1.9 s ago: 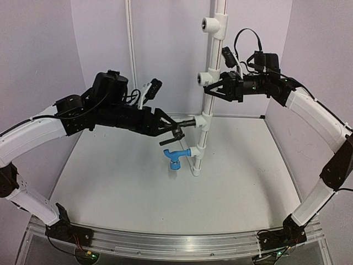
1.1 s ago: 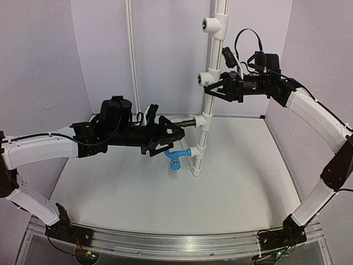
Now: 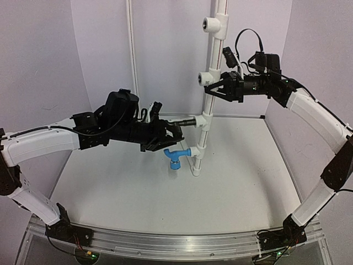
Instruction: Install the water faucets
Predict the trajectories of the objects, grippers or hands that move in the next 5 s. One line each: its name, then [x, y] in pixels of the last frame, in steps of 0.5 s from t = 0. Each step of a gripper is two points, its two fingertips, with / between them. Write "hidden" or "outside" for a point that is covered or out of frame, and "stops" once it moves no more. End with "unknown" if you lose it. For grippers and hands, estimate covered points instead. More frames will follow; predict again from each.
robot's left gripper: [176, 141]/[180, 137] [165, 145]/[179, 137] [167, 150]/[182, 143] [165, 151]/[177, 145] [158, 140]/[169, 132] [158, 137]/[168, 128] [165, 139]/[171, 120] [169, 139]/[172, 112] [178, 139]/[181, 118] [177, 132]/[181, 119] [174, 122]/[182, 120]

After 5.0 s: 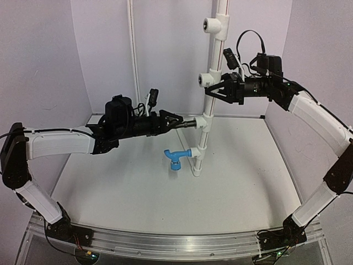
dark metal lever faucet: [176, 123] [176, 121] [176, 121] [176, 121] [176, 121] [176, 121] [177, 121] [177, 121] [178, 125] [179, 130] [179, 131]
robot's left gripper: [174, 123]/[182, 120] [167, 117]/[177, 130] [156, 123]/[169, 130] [152, 104]/[161, 90] [168, 112]/[174, 96] [175, 115]/[181, 100] [179, 111]/[183, 101] [183, 105]/[185, 98] [191, 114]/[194, 110] [191, 136]/[196, 134] [171, 141]/[178, 140]

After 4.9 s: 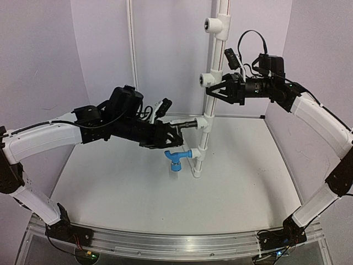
dark metal lever faucet: [179, 131] [178, 131] [178, 131] [178, 131] [178, 130] [178, 130] [178, 127] [178, 124] [178, 120] stops
robot's left gripper: [176, 143]/[182, 142] [174, 140]/[177, 140] [181, 145]/[183, 145] [181, 144]/[182, 143] [176, 141]/[177, 141] [177, 143]/[177, 143] [175, 137]/[175, 136] [174, 126]/[175, 126] [176, 118]/[177, 118] stops

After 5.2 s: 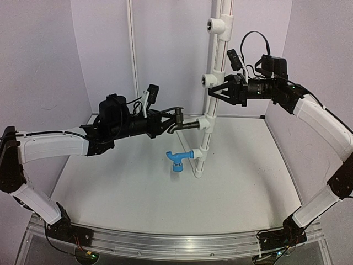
dark metal lever faucet: [180, 121] [179, 120] [179, 120] [179, 120] [180, 121] [180, 124] [181, 129] [181, 132] [180, 130] [179, 127] [179, 126]
robot's left gripper: [175, 117]/[177, 118] [147, 108]/[153, 109] [162, 98]/[166, 96] [171, 104]/[174, 102] [179, 109]/[181, 108] [188, 111]/[190, 111] [193, 121]/[194, 122] [192, 141]/[194, 143] [179, 144]/[182, 145] [181, 138]/[184, 139] [175, 136]/[177, 136]

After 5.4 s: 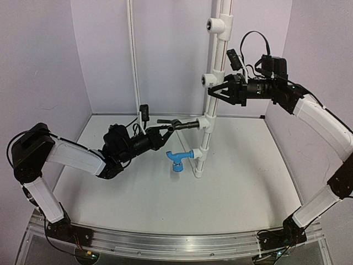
dark metal lever faucet: [179, 124] [179, 120] [179, 120] [180, 121] [180, 122] [181, 127] [181, 131] [181, 131] [180, 128] [179, 125] [179, 122]
robot's left gripper: [172, 127]/[173, 127] [176, 116]/[177, 116] [180, 116]/[181, 116] [174, 110]/[176, 111] [181, 102]/[182, 103] [190, 117]/[191, 119] [194, 137]/[196, 141] [184, 148]/[187, 152] [177, 137]/[182, 140] [170, 127]/[174, 128] [171, 117]/[174, 118]

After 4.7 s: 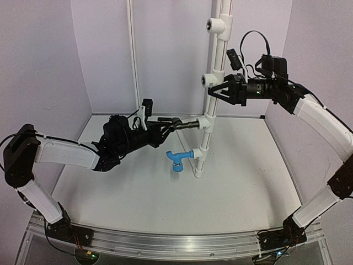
robot's left gripper: [169, 124]/[173, 125] [175, 110]/[178, 112] [178, 116]/[181, 118] [166, 114]/[172, 119] [156, 100]/[164, 98] [179, 101]/[184, 97] [189, 108]/[193, 107] [190, 110]/[195, 111] [182, 112]/[190, 122] [182, 113]/[186, 123] [183, 113]/[190, 128]

